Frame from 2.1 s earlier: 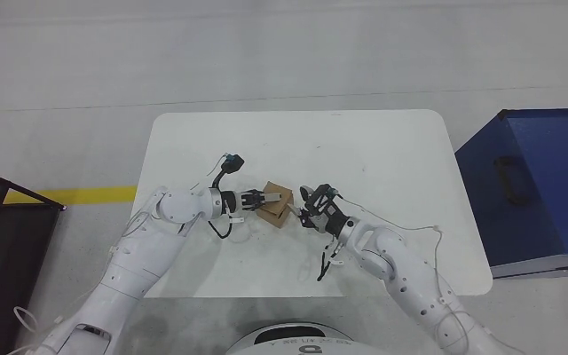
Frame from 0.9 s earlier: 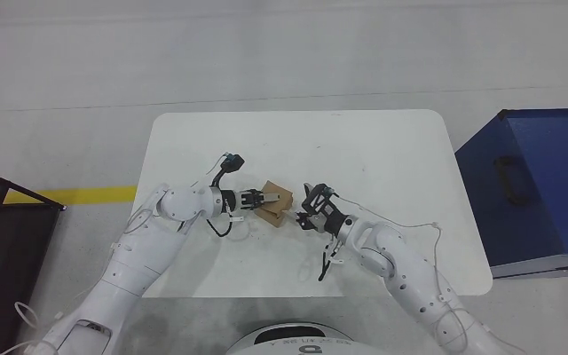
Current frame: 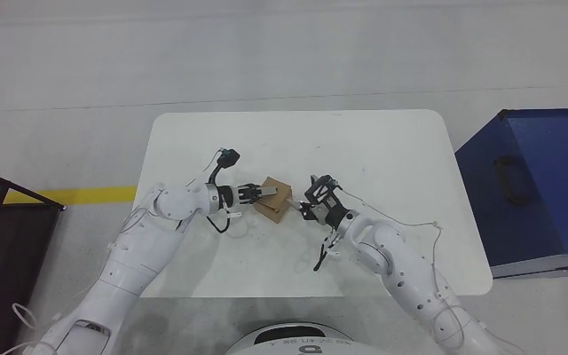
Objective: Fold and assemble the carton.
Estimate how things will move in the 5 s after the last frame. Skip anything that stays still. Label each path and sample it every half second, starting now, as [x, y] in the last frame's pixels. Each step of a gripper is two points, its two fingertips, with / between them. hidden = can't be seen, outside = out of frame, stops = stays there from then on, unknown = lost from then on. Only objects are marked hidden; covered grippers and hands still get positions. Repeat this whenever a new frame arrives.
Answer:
robot's right gripper: [284, 204]/[311, 179] [281, 201]/[308, 175] [281, 200]/[309, 175] [285, 203]/[317, 173] [279, 206]/[315, 170] [278, 203]/[312, 167] [274, 206]/[306, 169] stops

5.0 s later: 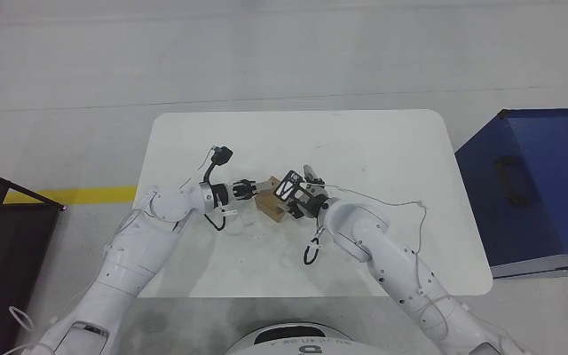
robot's left gripper: [251, 188]/[273, 184] [249, 187]/[271, 183] [249, 187]/[271, 183] [248, 186]/[270, 182] [248, 186]/[270, 182] [246, 187]/[267, 182] [232, 180]/[251, 171] [229, 196]/[243, 185] [234, 214]/[240, 196] [273, 187]/[287, 171] [237, 185]/[240, 168]
robot's right gripper: [276, 210]/[307, 169] [275, 208]/[307, 167] [272, 208]/[305, 166] [274, 211]/[304, 170] [273, 208]/[304, 168] [283, 191]/[321, 155] [294, 196]/[330, 161] [284, 203]/[317, 167] [316, 178]/[340, 160] [337, 179]/[337, 178] [292, 184]/[292, 184]

